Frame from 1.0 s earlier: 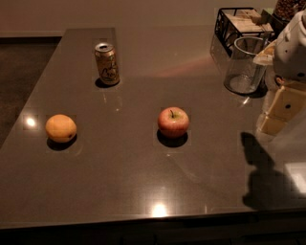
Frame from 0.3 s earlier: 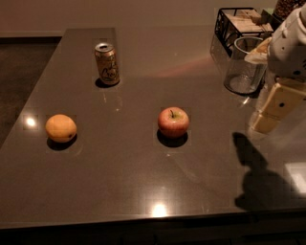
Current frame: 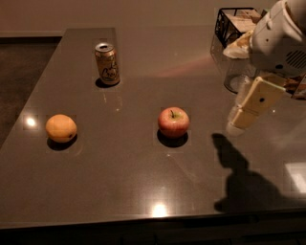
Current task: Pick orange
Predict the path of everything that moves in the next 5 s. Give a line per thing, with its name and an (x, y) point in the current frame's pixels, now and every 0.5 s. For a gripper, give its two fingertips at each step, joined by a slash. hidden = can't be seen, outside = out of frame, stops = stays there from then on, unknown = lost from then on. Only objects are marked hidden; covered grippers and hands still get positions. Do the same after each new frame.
orange: (61, 129) (61, 129) (61, 129) (61, 129) (61, 129) (61, 129) (61, 129) (61, 129) (61, 129) (64, 124) (67, 119)
robot gripper: (233, 132)/(224, 53) (180, 134)/(176, 57) (133, 138)/(136, 61) (89, 141)/(98, 66) (60, 145)/(72, 72) (46, 151)/(59, 81) (48, 156)/(59, 90) (46, 157)/(58, 98) (45, 158)/(56, 105) (52, 145)/(62, 106) (59, 133)/(67, 108)

